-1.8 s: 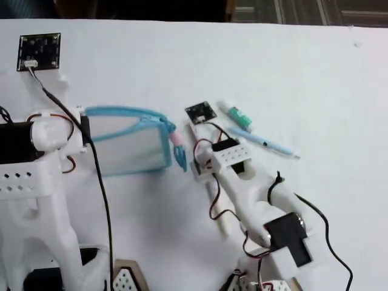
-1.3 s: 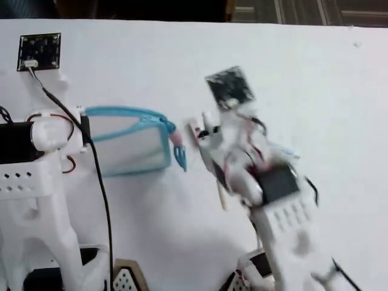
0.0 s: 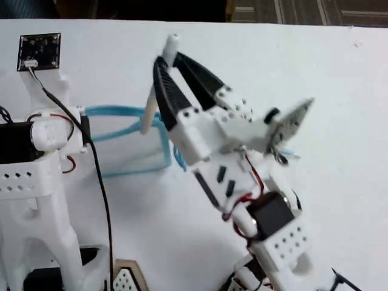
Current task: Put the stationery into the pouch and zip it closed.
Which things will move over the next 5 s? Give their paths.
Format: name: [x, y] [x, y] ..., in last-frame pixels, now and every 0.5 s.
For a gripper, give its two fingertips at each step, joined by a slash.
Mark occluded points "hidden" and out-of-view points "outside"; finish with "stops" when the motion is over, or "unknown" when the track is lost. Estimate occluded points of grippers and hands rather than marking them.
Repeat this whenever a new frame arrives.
white pen: [159, 84] [145, 55] [124, 93] hidden hidden hidden hidden hidden hidden hidden hidden
light blue pen: [264, 143] [264, 143] [264, 143] [264, 143] hidden [264, 143] [264, 143] [264, 142] [268, 146] [275, 164] [241, 163]
left gripper: [85, 132]/[81, 130] [85, 132]/[81, 130] [85, 132]/[81, 130] [85, 132]/[81, 130] [85, 132]/[81, 130] [85, 132]/[81, 130] [85, 132]/[81, 130] [85, 132]/[81, 130] [80, 132]/[77, 129] [77, 132]/[73, 129] [81, 132]/[77, 129]
right gripper: [159, 58]/[176, 53] [144, 24]/[159, 21] [113, 70]/[127, 64] [110, 110]/[132, 87] [216, 63]/[250, 53] [246, 114]/[268, 97] [240, 138]/[253, 119] [243, 136]/[250, 125] [247, 136]/[251, 130] [252, 152]/[257, 145] [223, 151]/[232, 145]

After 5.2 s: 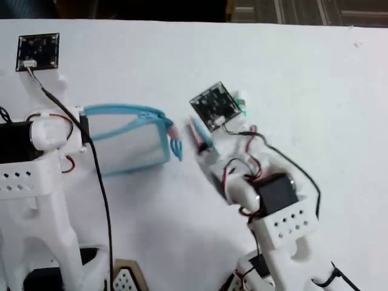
light blue pen: [217, 156] [183, 70] [138, 76] [129, 102] hidden hidden hidden hidden hidden hidden hidden
pink eraser: [197, 133] hidden hidden hidden hidden [197, 133] [197, 133] [198, 130] [200, 127] [219, 157] [210, 134]
right gripper: [201, 144]/[213, 139] [176, 56]/[190, 53] [132, 64]/[146, 61] [116, 87]/[138, 76] [124, 78]/[164, 59] [180, 100]/[212, 88] [187, 124]/[209, 114] [187, 125]/[204, 117] [189, 120]/[202, 115] [209, 149]/[221, 145] [201, 134]/[214, 128]

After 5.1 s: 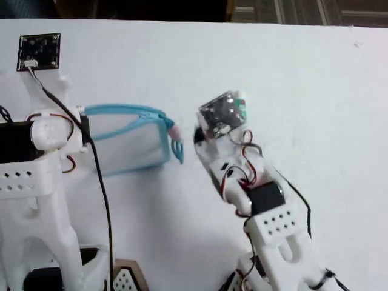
pink eraser: [206, 126] [161, 82] [113, 103] [113, 118] hidden hidden hidden hidden hidden hidden hidden
green and white glue stick: [240, 110] hidden [240, 110] [240, 110] hidden [240, 110] [239, 114] [236, 123] [230, 142] [233, 164] [208, 129]
right gripper: [198, 128]/[212, 122] [150, 81]/[168, 78] [101, 102]/[122, 91] [125, 96]/[155, 79] [188, 84]/[224, 74] [225, 105]/[252, 102] [229, 109]/[248, 107] [229, 113]/[241, 112] [220, 131]/[232, 128] [221, 156]/[235, 150] [195, 123]/[214, 117]

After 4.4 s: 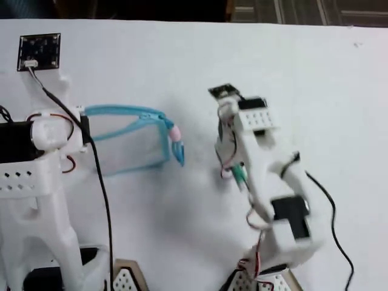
green and white glue stick: [238, 172] [213, 136] [188, 100] [162, 85] [135, 101] [119, 110] hidden hidden hidden hidden hidden
right gripper: [227, 162]/[239, 157] [200, 130]/[218, 124] [174, 97]/[197, 91] [148, 83]/[172, 76] [121, 99]/[142, 88] [114, 113]/[138, 93] [135, 122]/[173, 89] [163, 150]/[193, 129] [179, 161]/[202, 148] [177, 146]/[195, 133] [189, 130]/[199, 122]

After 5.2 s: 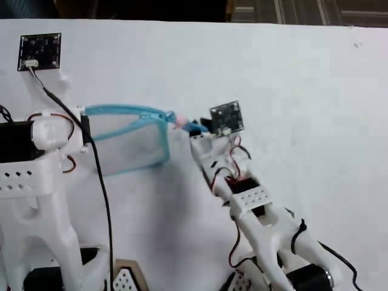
translucent pouch with blue zipper: [127, 139] [127, 138] [136, 127] [162, 127] [179, 143] [165, 148] [156, 150] [156, 145] [154, 150] [153, 154] [153, 154]
left gripper: [85, 132]/[81, 130] [85, 129]/[81, 127] [101, 115]/[98, 113] [138, 92]/[123, 92] [146, 70]/[103, 76] [95, 102]/[42, 113] [141, 182]/[97, 173] [150, 160]/[122, 154] [141, 156]/[124, 151] [132, 151]/[125, 147] [132, 151]/[125, 148]
right gripper: [193, 123]/[201, 118] [211, 94]/[218, 89] [207, 89]/[214, 84] [210, 75]/[215, 71] [182, 53]/[187, 49] [163, 50]/[169, 47] [150, 49]/[156, 46] [154, 36]/[160, 33] outside outside outside

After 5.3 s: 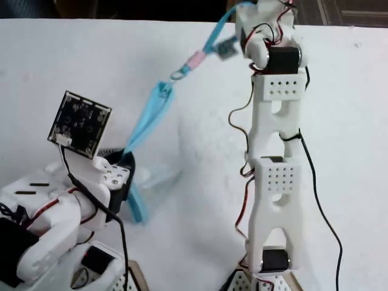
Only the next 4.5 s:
translucent pouch with blue zipper: [152, 156] [152, 156] [134, 163] [115, 170] [100, 177] [91, 184] stops
white pen: hidden hidden hidden hidden [118, 187] [108, 189] stops
light blue pen: hidden hidden hidden hidden [123, 184] [113, 185] stops
pink eraser: hidden hidden hidden hidden [135, 169] [127, 170] stops
green and white glue stick: hidden hidden hidden hidden [101, 181] [85, 179] stops
green and black pen: hidden hidden hidden hidden [127, 192] [118, 191] stops
left gripper: [130, 153]/[124, 150] [130, 153]/[124, 150] [125, 147]/[103, 147] [120, 141]/[83, 144] [95, 143]/[62, 145] [52, 154]/[46, 151] [52, 162]/[47, 162] [65, 181]/[59, 181] [68, 185]/[62, 185] [68, 185]/[62, 185]
right gripper: outside [233, 24]/[267, 11] [233, 67]/[260, 58] [233, 110]/[254, 106] [235, 145]/[250, 143] [240, 166]/[249, 164] [245, 179]/[254, 177] [243, 199]/[251, 197] [242, 202]/[250, 201] [242, 202]/[250, 201]

